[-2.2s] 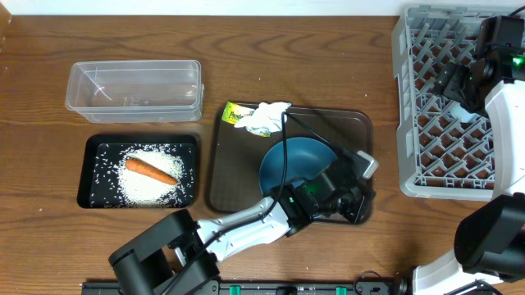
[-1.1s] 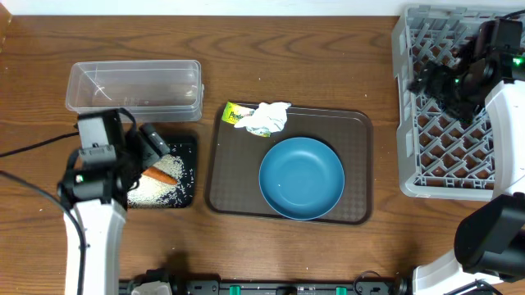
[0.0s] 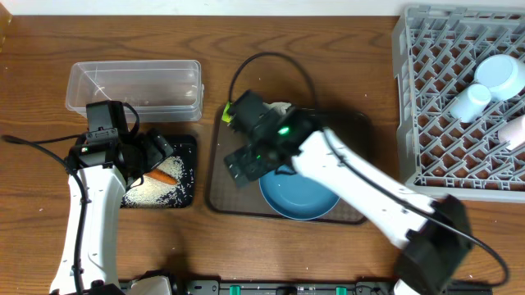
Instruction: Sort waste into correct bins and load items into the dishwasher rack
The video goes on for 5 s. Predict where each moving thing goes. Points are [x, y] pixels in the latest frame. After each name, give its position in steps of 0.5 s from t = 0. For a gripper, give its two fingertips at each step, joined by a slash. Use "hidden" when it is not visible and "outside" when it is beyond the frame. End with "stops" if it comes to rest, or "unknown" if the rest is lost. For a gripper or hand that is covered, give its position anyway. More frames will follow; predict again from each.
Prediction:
blue plate: [301, 178] [301, 178] [301, 178] [301, 178] [315, 168] [366, 112] [426, 45] [480, 31] [522, 38] [523, 64] hidden
right gripper: [239, 184]/[226, 158] [236, 201]/[225, 175] [243, 198]/[233, 180] [259, 190]/[248, 192] [274, 181]/[260, 186] [337, 122]/[327, 121] [412, 50]/[407, 42] outside outside outside outside

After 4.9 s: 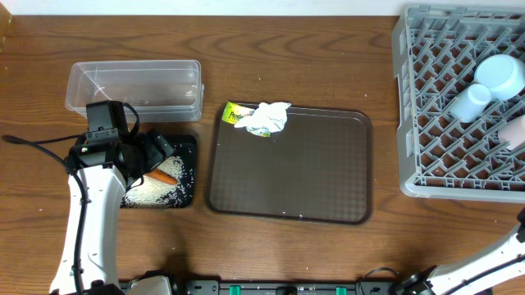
left gripper: [153, 130]/[171, 152] [153, 130]/[171, 152] [153, 130]/[171, 152] [153, 130]/[171, 152] [153, 130]/[171, 152] [153, 130]/[171, 152] [175, 131]/[189, 154] [201, 132]/[213, 156] [228, 133]/[236, 159] [250, 94]/[259, 125] [264, 89]/[269, 116]
right gripper: outside outside outside outside outside [384, 46]/[386, 25] [401, 53]/[408, 31] [423, 61]/[437, 38] [444, 70]/[465, 46] [449, 71]/[471, 48] [449, 71]/[471, 48]

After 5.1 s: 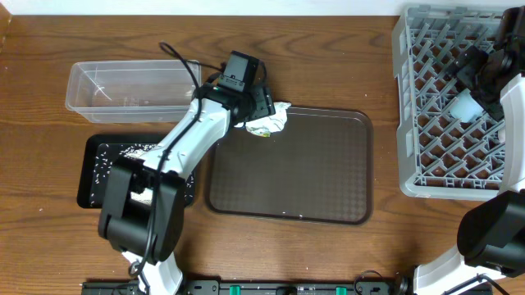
crumpled white napkin: [265, 118] [268, 120] [271, 122] [277, 122] [285, 121] hidden [151, 96] stops
yellow foil wrapper: [247, 119] [248, 122] [248, 126] [250, 128] [252, 129] [252, 129] [252, 129] [252, 129] [252, 129] [252, 129] [252, 134]
left gripper: [267, 88]/[272, 115] [273, 98]/[274, 125] [279, 107]/[276, 135] [289, 117]/[283, 145] [279, 108]/[273, 132] [220, 81]/[222, 97] [162, 69]/[169, 82] [171, 52]/[187, 79] [242, 75]/[252, 105] [266, 121]/[240, 142] [262, 138]/[237, 153]

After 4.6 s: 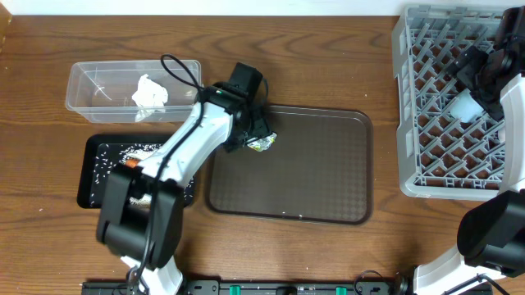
yellow foil wrapper: [252, 129] [252, 136] [216, 75] [148, 50] [146, 63] [160, 82] [172, 97] stops
left gripper: [267, 131]/[233, 150] [261, 139]/[238, 153] [216, 79]/[217, 86] [146, 55]/[153, 59] [136, 81]/[145, 92] [141, 117]/[154, 137] [147, 147]/[163, 174] [154, 152]/[172, 182] [161, 156]/[182, 190] [153, 161]/[183, 183] [141, 167]/[182, 171]

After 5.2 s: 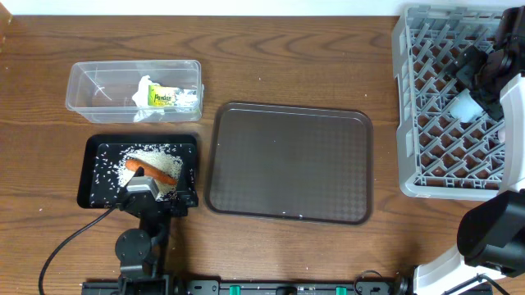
right gripper: [449, 71]/[471, 48] [449, 71]/[471, 48] [449, 71]/[471, 48] [449, 72]/[472, 49] [449, 74]/[472, 50] [418, 68]/[439, 41] [410, 127]/[434, 109] [410, 151]/[451, 168] [399, 164]/[444, 171] [389, 168]/[439, 167] [387, 168]/[439, 166]

